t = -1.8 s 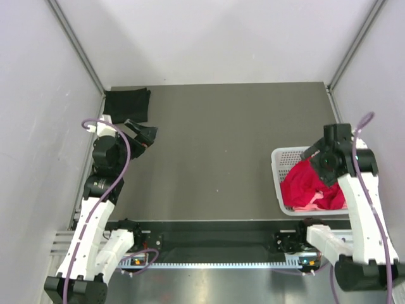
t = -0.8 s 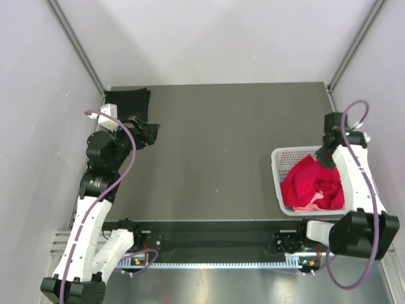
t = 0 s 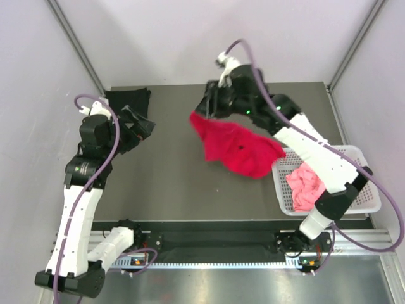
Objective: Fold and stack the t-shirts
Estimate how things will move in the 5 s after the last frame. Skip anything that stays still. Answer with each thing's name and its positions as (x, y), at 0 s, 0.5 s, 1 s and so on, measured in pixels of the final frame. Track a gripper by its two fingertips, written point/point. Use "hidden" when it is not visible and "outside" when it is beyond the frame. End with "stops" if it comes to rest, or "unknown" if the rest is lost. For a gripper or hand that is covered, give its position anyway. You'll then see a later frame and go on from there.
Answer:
red t-shirt: (238, 146) (223, 152) (213, 155) (210, 155) (210, 155) (210, 154) (210, 152) (207, 142) (182, 150) (176, 161) (200, 150)
robot's left gripper: (136, 136)/(153, 123) (161, 161)/(173, 154) (191, 170)/(204, 166) (202, 160)/(211, 159) (210, 158)/(219, 156) (211, 157)/(213, 157) (204, 143)/(204, 143) (166, 113)/(166, 113) (60, 104)/(60, 104) (142, 67)/(142, 67) (184, 83)/(185, 83)
robot's right gripper: (196, 109)/(204, 108) (236, 154)/(245, 154) (232, 166)/(244, 165) (233, 172)/(244, 170) (235, 172)/(243, 171) (236, 171)/(239, 171) (243, 160)/(243, 160) (256, 118)/(256, 118) (241, 132)/(241, 132) (232, 104)/(232, 104) (264, 104)/(266, 104)

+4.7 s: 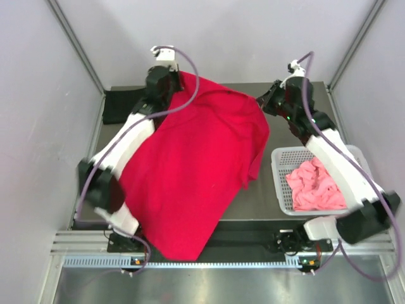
red t-shirt: (189, 161) (206, 144) stops
robot's left gripper: (176, 73)/(176, 73) (176, 86)/(186, 85) (199, 104)/(209, 106) (231, 184)/(238, 190) (228, 203)/(235, 209) (225, 210)/(231, 214) (226, 211)/(226, 211) (217, 198)/(217, 198) (215, 194)/(215, 194) stops
robot's right gripper: (257, 99)/(257, 99) (271, 96)/(277, 98) (273, 104)/(281, 106) (280, 113)/(289, 115) (280, 115)/(289, 118) (279, 116)/(287, 118) (278, 116)/(287, 119) (284, 114)/(292, 117) (286, 120)/(290, 121) (285, 124)/(288, 125) (285, 125)/(285, 125)

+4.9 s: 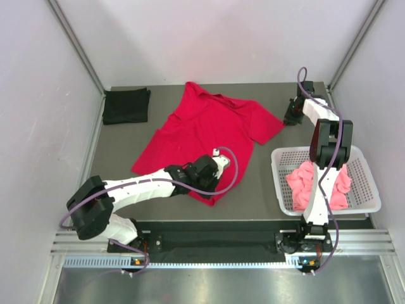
red t-shirt: (206, 143) (206, 138) (225, 128) (244, 117) (249, 107) (242, 90) (236, 82) (243, 118) (221, 84) (204, 74) (179, 99)
robot's left gripper: (214, 194)/(214, 194) (209, 183)/(209, 183) (179, 138)/(179, 138) (155, 106)/(155, 106) (162, 89)/(162, 89) (126, 84)/(126, 84) (90, 86)/(90, 86) (92, 90)/(92, 90) (126, 58)/(126, 58) (83, 33)/(83, 33) (22, 49)/(22, 49)
robot's right gripper: (285, 125)/(285, 125) (288, 106)/(288, 106) (341, 24)/(341, 24) outside outside outside outside outside outside outside (317, 20)/(317, 20)

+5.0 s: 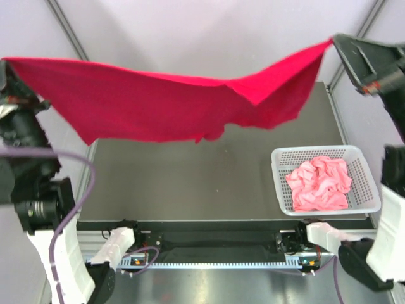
red t-shirt: (177, 101) (188, 172) (185, 172) (189, 166) (189, 152) (185, 134) (186, 134) (167, 162) (181, 115) (184, 104) (190, 163)
robot's left gripper: (4, 57)/(4, 57) (49, 67)/(49, 67) (116, 113)/(116, 113) (127, 104)/(127, 104) (120, 106)/(120, 106) (91, 69)/(91, 69) (20, 87)/(20, 87) (18, 67)/(18, 67) (43, 40)/(43, 40) outside outside
robot's right gripper: (333, 30)/(333, 30) (294, 51)/(294, 51) (242, 86)/(242, 86) (238, 84)/(238, 84) (239, 77)/(239, 77) (254, 58)/(254, 58) (303, 94)/(303, 94) (296, 72)/(296, 72) (284, 29)/(284, 29) (357, 38)/(357, 38) (393, 55)/(393, 55)

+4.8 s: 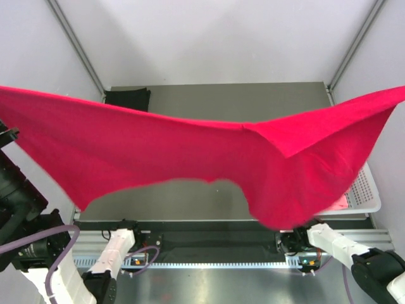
red t-shirt: (196, 152) (179, 187) (187, 174) (184, 160) (184, 134) (181, 155) (182, 173) (186, 177) (187, 171) (185, 166) (186, 165)
robot's left gripper: outside (82, 73)/(82, 73) (128, 121)/(128, 121) (123, 105)/(123, 105) (91, 76)/(91, 76) (12, 94)/(12, 94) (34, 72)/(34, 72) (120, 118)/(120, 118) (121, 112)/(121, 112) (112, 116)/(112, 116) (118, 115)/(118, 115)
robot's right gripper: outside (266, 67)/(266, 67) (236, 101)/(236, 101) (231, 83)/(231, 83) (258, 62)/(258, 62) (345, 87)/(345, 87) (315, 65)/(315, 65) (245, 91)/(245, 91) (233, 85)/(233, 85) (229, 89)/(229, 89) (242, 89)/(242, 89)

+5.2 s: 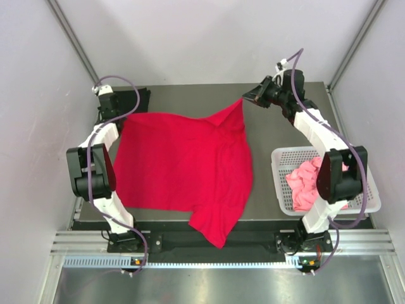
red t-shirt: (186, 167) (186, 175) (183, 169) (175, 149) (177, 185) (179, 192) (181, 181) (183, 169) (185, 158) (192, 149) (193, 147)
robot's left gripper: (116, 117)/(116, 117) (114, 129)/(114, 129) (102, 108)/(102, 108) (18, 64)/(18, 64) (4, 47)/(4, 47) (123, 129)/(123, 129) (122, 114)/(122, 114) (119, 108)/(119, 108) (119, 105)/(119, 105) (120, 109)/(127, 105) (98, 127)/(107, 120)
robot's right gripper: (243, 96)/(243, 96) (246, 144)/(246, 144) (250, 109)/(250, 109) (305, 122)/(305, 122) (311, 98)/(311, 98) (249, 116)/(249, 116) (241, 94)/(241, 94) (237, 84)/(237, 84) (238, 75)/(238, 75) (250, 56)/(253, 57) (241, 93)/(252, 96)

